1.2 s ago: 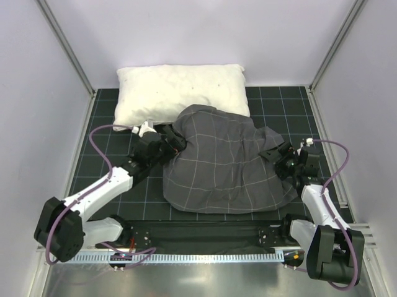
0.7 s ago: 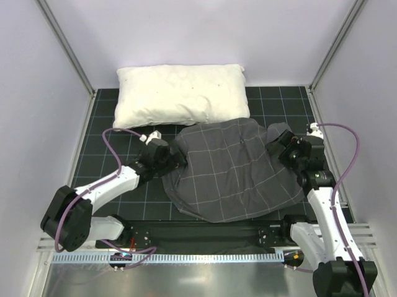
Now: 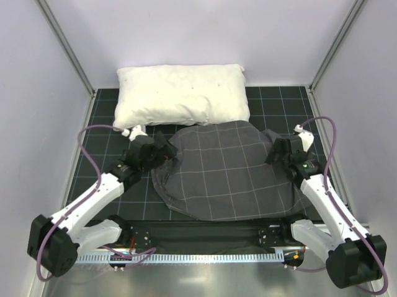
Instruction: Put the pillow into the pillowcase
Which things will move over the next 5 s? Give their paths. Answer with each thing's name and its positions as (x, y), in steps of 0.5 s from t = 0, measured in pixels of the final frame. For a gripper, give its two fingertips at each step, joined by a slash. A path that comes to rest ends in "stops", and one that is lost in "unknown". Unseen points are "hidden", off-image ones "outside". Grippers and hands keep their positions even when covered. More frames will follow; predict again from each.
grey checked pillowcase: (228, 172) (228, 173) (228, 173) (228, 173) (228, 174) (231, 176) (240, 177) (252, 177) (248, 178) (240, 179) (236, 179)
robot's left gripper: (160, 160)/(177, 150) (148, 167)/(167, 159) (155, 174)/(156, 174) (154, 173)/(155, 172) (162, 174)/(162, 173) (172, 166)/(173, 166) (189, 162)/(190, 162) (204, 170)/(210, 162) (176, 167)/(192, 157) (141, 166)/(157, 154) (143, 173)/(160, 163)
robot's right gripper: (272, 158)/(293, 168) (260, 150)/(281, 157) (189, 168)/(211, 163) (187, 169)/(192, 167) (188, 164)/(188, 164) (182, 167)/(182, 167) (194, 155)/(195, 155) (200, 156)/(200, 156) (205, 152)/(205, 152) (198, 157)/(198, 157) (181, 169)/(191, 167)

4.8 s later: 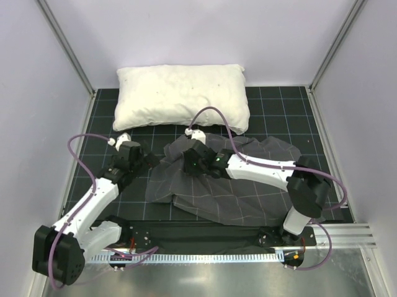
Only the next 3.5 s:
grey checked pillowcase: (236, 179) (236, 179) (231, 176) (222, 167) (208, 160) (208, 160) (208, 160) (215, 166)
robot's left gripper: (141, 171)/(158, 160) (150, 171)/(166, 161) (168, 149)/(179, 141) (162, 127)/(162, 127) (135, 120)/(149, 108) (129, 156)/(144, 143) (142, 185)/(153, 173) (137, 181)/(137, 181)
robot's right gripper: (185, 170)/(190, 169) (188, 154)/(206, 152) (264, 143)/(284, 153) (274, 147)/(287, 157) (274, 126)/(287, 135) (275, 153)/(291, 165) (269, 168)/(282, 181) (286, 183)/(286, 183)

